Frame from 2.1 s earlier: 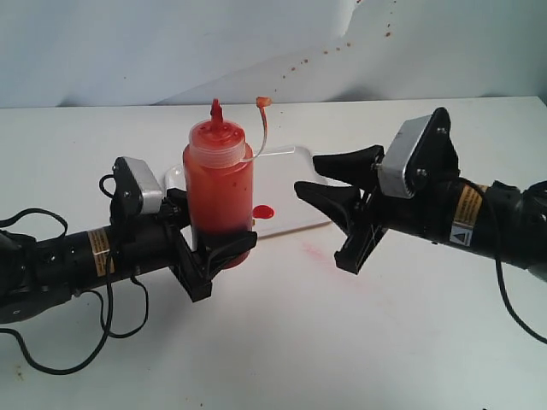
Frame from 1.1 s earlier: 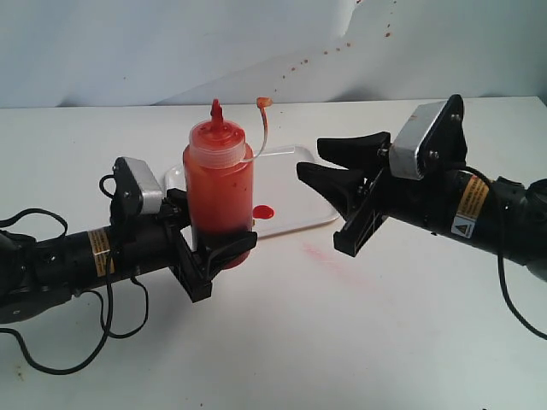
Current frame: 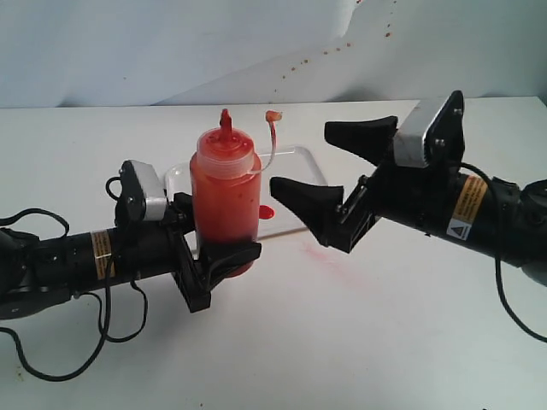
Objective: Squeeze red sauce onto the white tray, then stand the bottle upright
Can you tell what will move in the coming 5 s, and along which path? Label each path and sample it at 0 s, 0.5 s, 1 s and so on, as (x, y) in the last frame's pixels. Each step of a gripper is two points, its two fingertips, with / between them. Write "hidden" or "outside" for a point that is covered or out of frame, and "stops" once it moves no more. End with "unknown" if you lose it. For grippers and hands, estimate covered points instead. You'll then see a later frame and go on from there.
red sauce squeeze bottle: (226, 202) (241, 214) (241, 217) (242, 214) (255, 222) (267, 230) (266, 253) (254, 286) (251, 283) (252, 278) (254, 288)
robot's left gripper: (239, 209)/(262, 246) (255, 216)/(270, 262) (256, 219)/(271, 266) (253, 214)/(270, 258) (245, 193)/(275, 253) (187, 177)/(214, 233) (123, 164)/(158, 199) stops
robot's right gripper: (269, 185)/(320, 131) (220, 218)/(272, 151) (185, 227)/(232, 173) (195, 220)/(229, 182) (204, 219)/(239, 186) (254, 207)/(290, 183) (221, 269)/(245, 225) (217, 311)/(231, 257) (214, 300)/(232, 251) (214, 290)/(235, 244) (206, 302)/(237, 233)

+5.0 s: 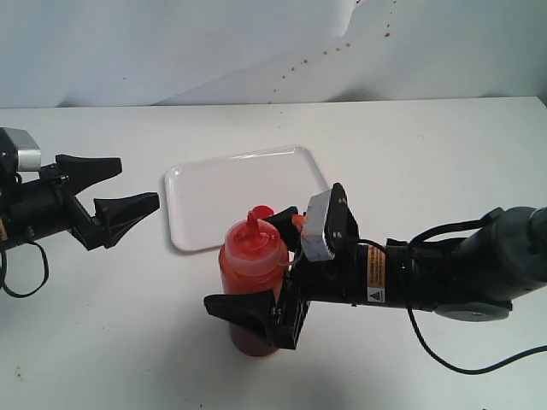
robot's left gripper: (123, 164)/(158, 197) (123, 164)/(158, 197) (122, 163)/(158, 196) (122, 164)/(158, 196) (127, 169)/(157, 192) (119, 137)/(119, 137) outside outside outside outside outside
robot's right gripper: (206, 302)/(237, 233) (200, 288)/(232, 214) (195, 256)/(231, 179) (201, 213)/(240, 119) (341, 102)/(341, 101) outside outside stops

